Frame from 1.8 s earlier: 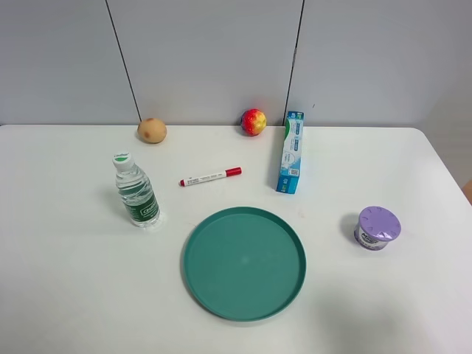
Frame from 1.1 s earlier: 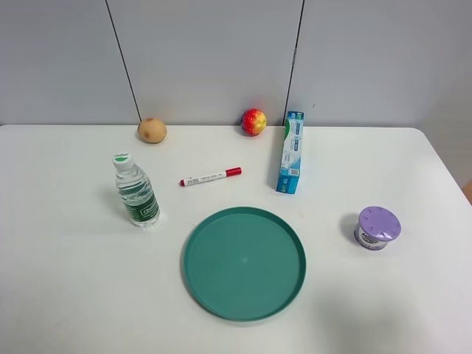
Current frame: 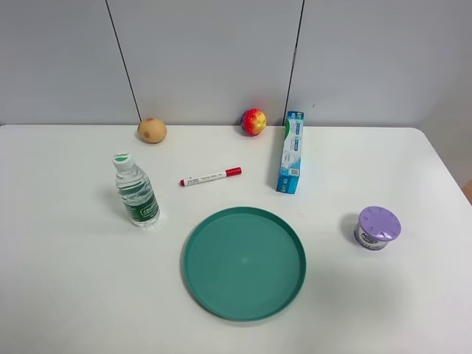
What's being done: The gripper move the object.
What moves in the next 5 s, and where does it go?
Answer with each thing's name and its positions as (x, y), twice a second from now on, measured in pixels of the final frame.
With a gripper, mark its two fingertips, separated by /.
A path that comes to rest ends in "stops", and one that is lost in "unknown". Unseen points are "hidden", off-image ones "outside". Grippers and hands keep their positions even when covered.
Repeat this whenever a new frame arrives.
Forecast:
small jar with purple lid: (378, 228) (378, 228) (378, 228) (378, 228) (378, 228) (378, 228) (374, 222) (361, 198) (347, 173) (292, 159) (185, 180)
black robot gripper: outside outside outside outside (360, 222)/(415, 221) (352, 231)/(405, 229) (347, 230)/(397, 228) (337, 207)/(381, 198) (327, 184)/(366, 169) (275, 173)/(307, 151) (170, 201)/(198, 170)

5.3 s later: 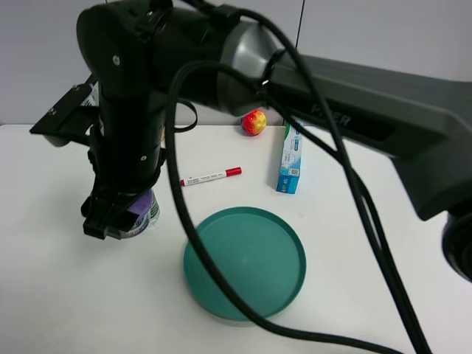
small jar with purple lid: (127, 211) (119, 244) (116, 266) (119, 272) (119, 274) stops
black robot gripper: (111, 235)/(139, 201) (113, 273)/(129, 233) (117, 298)/(124, 256) (120, 304)/(126, 260) (120, 305)/(126, 262) (120, 306)/(127, 261) (113, 303)/(126, 253) (135, 258)/(158, 211) (177, 186)/(211, 149) (221, 115)/(266, 89) (291, 113)/(337, 95)

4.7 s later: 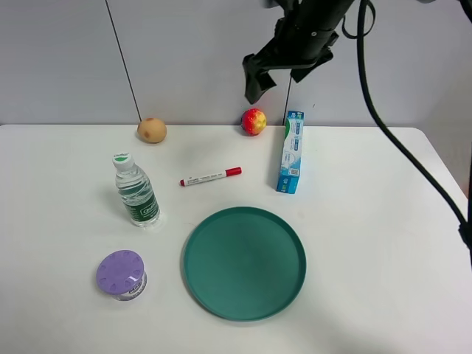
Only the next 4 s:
black robot gripper: (251, 103)/(296, 81) (312, 118)/(360, 102) (414, 159)/(468, 149) outside outside outside outside outside outside

